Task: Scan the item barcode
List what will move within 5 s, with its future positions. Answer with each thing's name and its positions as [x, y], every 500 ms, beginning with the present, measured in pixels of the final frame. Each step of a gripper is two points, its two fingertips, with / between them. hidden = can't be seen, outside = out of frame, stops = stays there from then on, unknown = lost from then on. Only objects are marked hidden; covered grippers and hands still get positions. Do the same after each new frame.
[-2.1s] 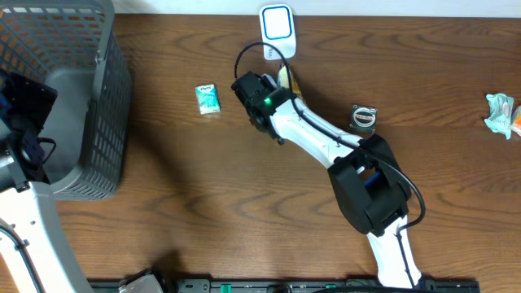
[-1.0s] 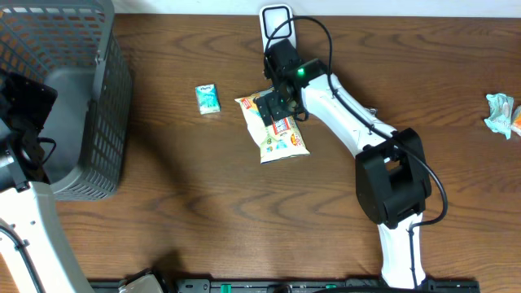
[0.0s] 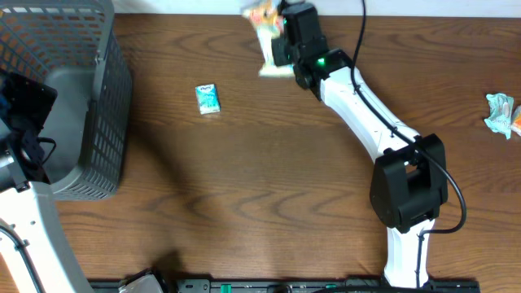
yellow snack bag: [271, 39] [274, 30] [278, 21] [329, 25] [392, 33] [437, 62] [477, 96] [476, 91] stops
small black box with white ring: hidden hidden hidden hidden [363, 118] [363, 118] [363, 118] [363, 118] [363, 118] [362, 120] [350, 112]
robot's right gripper: [284, 34]/[285, 33] [280, 1]/[282, 0] [291, 12]/[292, 12] [290, 3]/[291, 3] [400, 16]/[402, 16] [483, 75]/[502, 82] [440, 71]/[469, 82] [356, 79]/[385, 84] [341, 120]/[371, 125] [350, 124]/[378, 128] [341, 117]/[358, 116]

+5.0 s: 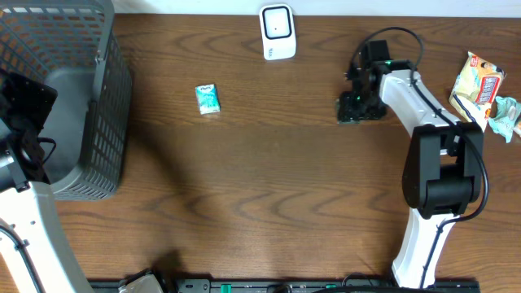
small black box with white ring: [350, 112] [305, 119] [309, 116] [307, 118] [307, 119] [310, 120] [314, 119] [313, 119] [313, 119] [315, 122] [310, 117]
robot's right gripper: [341, 117]/[358, 116] [307, 126]/[318, 116] [289, 111]/[322, 104] [289, 99]/[319, 118] [295, 116]/[315, 128] [305, 124]/[324, 117] [299, 128]/[331, 115] [294, 128]/[329, 133] [303, 104]/[329, 127] [308, 117]/[326, 134] [299, 103]/[319, 109]

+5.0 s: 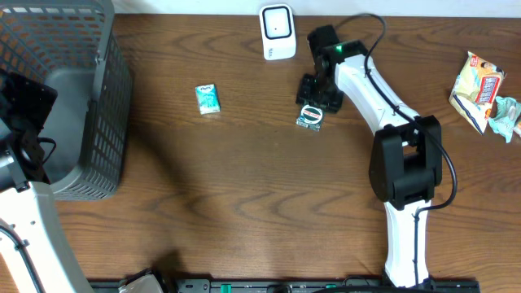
small black box with white ring: [310, 117] [310, 117] [314, 119] [311, 105] [309, 102] [311, 116] stops
robot's right gripper: [299, 103]/[319, 109] [297, 106]/[332, 115] [304, 117]/[327, 124] [301, 112]/[320, 113] [297, 99]/[316, 97] [298, 122]/[323, 119] [293, 113]/[322, 109] [299, 121]/[325, 117] [302, 121]/[322, 117] stops

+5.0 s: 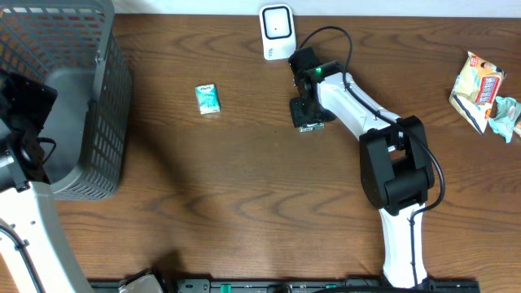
small black box with white ring: [310, 119] [290, 110] [291, 97] [297, 83] [287, 87] [275, 74] [274, 50] [276, 25] [279, 19] [283, 18] hidden
robot's right gripper: [298, 122]/[319, 119] [275, 114]/[293, 115] [294, 74]/[297, 91] [295, 67]/[297, 88] [280, 74]/[286, 92] [267, 74]/[283, 81] [265, 25]/[284, 28] outside/[293, 2] [270, 1]/[290, 1] [271, 7]/[290, 6] [341, 1]/[361, 4]

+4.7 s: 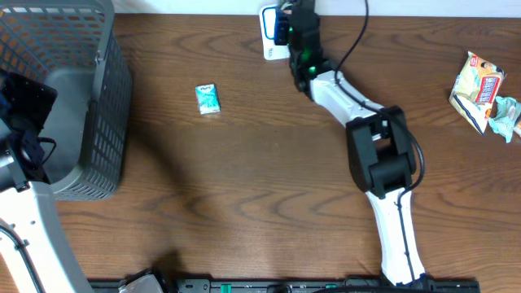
small black box with white ring: [285, 18] hidden hidden [440, 82] [439, 86] stops
robot's right gripper: [284, 9]/[303, 10] [394, 5]/[415, 11] [458, 56]/[480, 63] [435, 74]/[461, 83] [402, 48]/[432, 59] [239, 59]/[265, 48] [200, 93]/[223, 82] [208, 101]/[218, 98] [249, 112]/[253, 110] [237, 117]/[256, 105] [250, 125]/[258, 117]

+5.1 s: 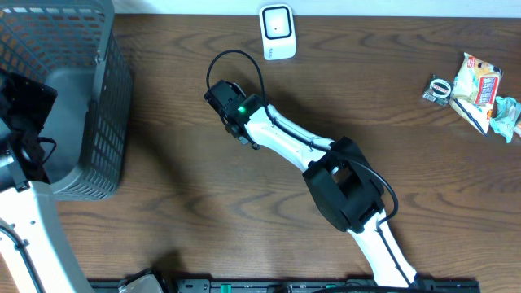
teal tissue pack: hidden [255, 120] [279, 131] [297, 133] [300, 133] [300, 133] [287, 134] [290, 118] [294, 103] stops
robot's right gripper: [255, 121]/[256, 119] [253, 125]/[253, 125] [279, 134]/[279, 134] [320, 136]/[335, 140] [296, 125]/[315, 126] [301, 134]/[304, 134] [290, 135]/[290, 135] [295, 104]/[295, 104] stops

